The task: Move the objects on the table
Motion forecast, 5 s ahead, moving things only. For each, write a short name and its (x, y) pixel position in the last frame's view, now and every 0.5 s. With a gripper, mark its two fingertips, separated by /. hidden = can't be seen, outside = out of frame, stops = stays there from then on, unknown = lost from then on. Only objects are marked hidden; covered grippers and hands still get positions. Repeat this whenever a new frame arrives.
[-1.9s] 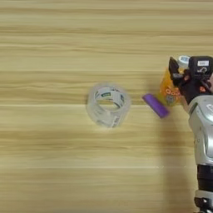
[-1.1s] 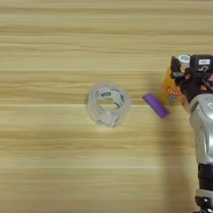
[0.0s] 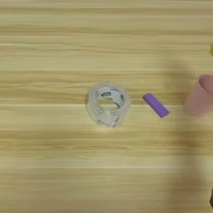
orange juice bottle: (211, 49) (211, 60) (211, 71) (210, 74) (210, 79) (210, 81) stops
black robot gripper: outside outside outside outside outside outside outside (211, 53)/(211, 54) (209, 38)/(211, 37) (178, 31)/(211, 26) (143, 58)/(182, 48)

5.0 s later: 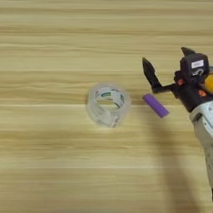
purple rectangular block: (156, 105) (156, 105) (156, 105) (156, 105) (156, 105) (156, 105) (156, 105) (156, 105) (157, 104) (155, 97) (154, 90)
black robot gripper: (143, 58)/(182, 48) (147, 78)/(183, 71) (145, 88)/(179, 82) (144, 95)/(176, 91) (143, 100)/(174, 96) (143, 104)/(173, 100) (144, 108)/(173, 104) (149, 107)/(169, 106) (153, 107)/(165, 106) (151, 101)/(163, 100) (149, 94)/(161, 93)

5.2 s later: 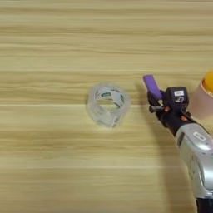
purple rectangular block: (153, 87) (123, 77) (80, 91) (71, 105) (70, 113) stops
black robot gripper: (149, 92)/(161, 90) (119, 84)/(130, 80) (78, 98)/(89, 92) (69, 112)/(80, 105) (67, 120)/(80, 112) (63, 121)/(80, 109) (56, 118)/(78, 103) (64, 105)/(90, 90) (75, 89)/(104, 76) (92, 73)/(124, 61) (130, 56)/(168, 49)

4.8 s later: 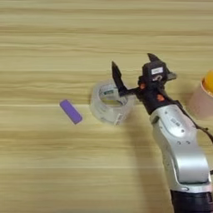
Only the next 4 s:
black robot gripper: (112, 61)/(148, 53) (155, 48)/(197, 44) (182, 41)/(211, 42) (200, 49)/(211, 51) (205, 55)/(211, 58) (206, 62)/(211, 64) (206, 68)/(211, 70) (209, 62)/(211, 64) (211, 56)/(211, 58)

